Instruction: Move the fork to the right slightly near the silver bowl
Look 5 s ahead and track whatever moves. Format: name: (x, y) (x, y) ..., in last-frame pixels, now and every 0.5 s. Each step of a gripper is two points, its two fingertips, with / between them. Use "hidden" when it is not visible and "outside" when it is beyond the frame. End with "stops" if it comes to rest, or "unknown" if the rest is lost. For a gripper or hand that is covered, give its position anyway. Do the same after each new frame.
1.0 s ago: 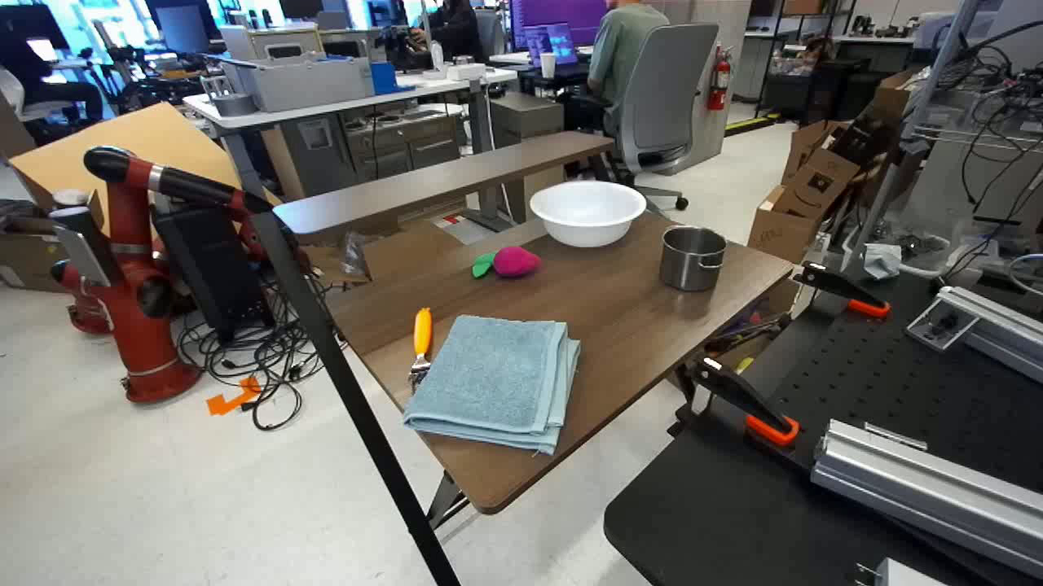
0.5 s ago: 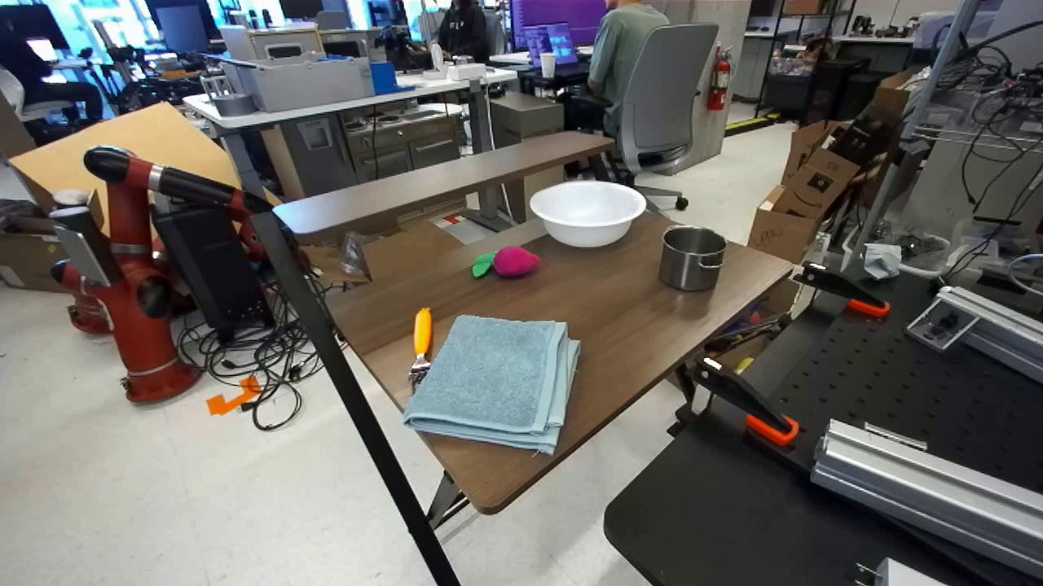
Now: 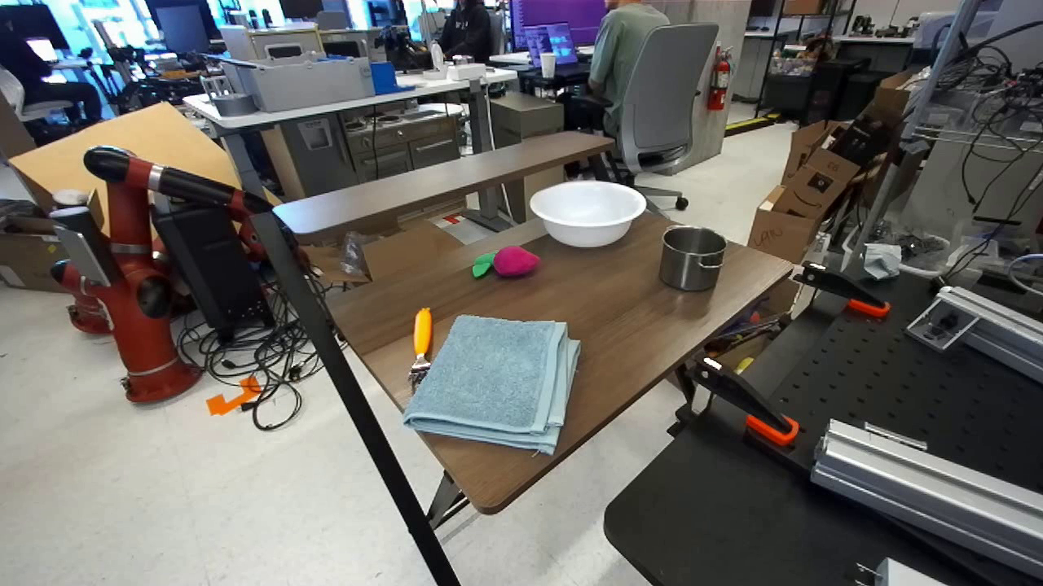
gripper: outside outside (700, 22)/(623, 11) (557, 109)/(468, 105) (499, 189)/(419, 193) (471, 245)/(398, 252) (466, 273)/(399, 280) (471, 298)/(408, 308) (474, 306)/(412, 319) (466, 314)/(412, 327) (442, 319)/(423, 323)

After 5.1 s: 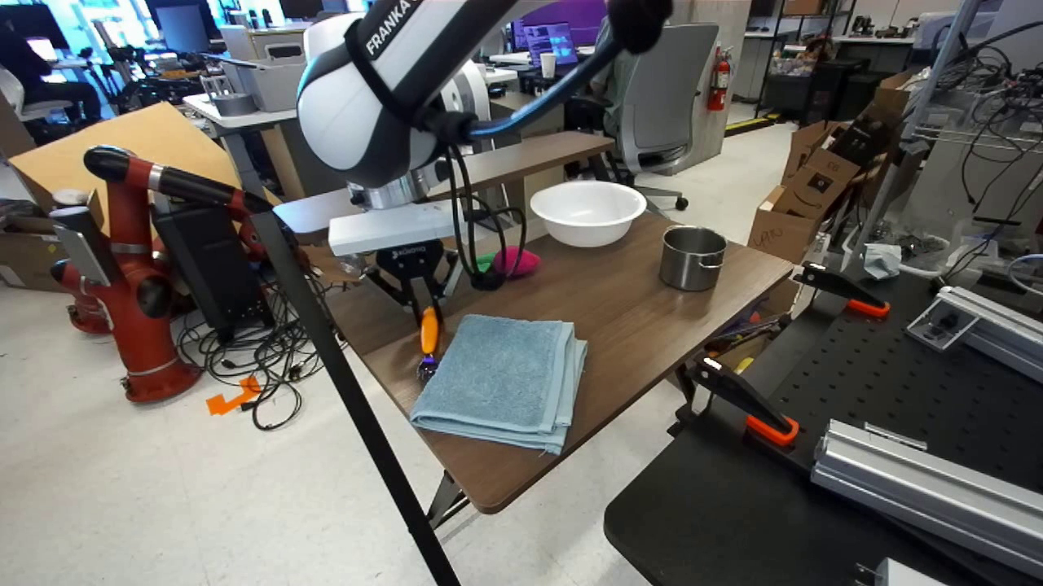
orange-handled fork: (429, 345) (402, 321) (375, 296) (437, 274) (499, 252) (579, 251) (619, 265) (629, 285) (629, 299) (626, 305) (624, 306)
gripper: (440, 319)/(424, 322) (432, 313)/(416, 317) (391, 279)/(374, 280) (424, 243)/(407, 244) (504, 239)/(488, 242) (582, 240)/(567, 242) (620, 253)/(605, 254) (631, 275)/(617, 276) (629, 290)/(615, 292) (628, 288)/(609, 290) (628, 277)/(578, 280)

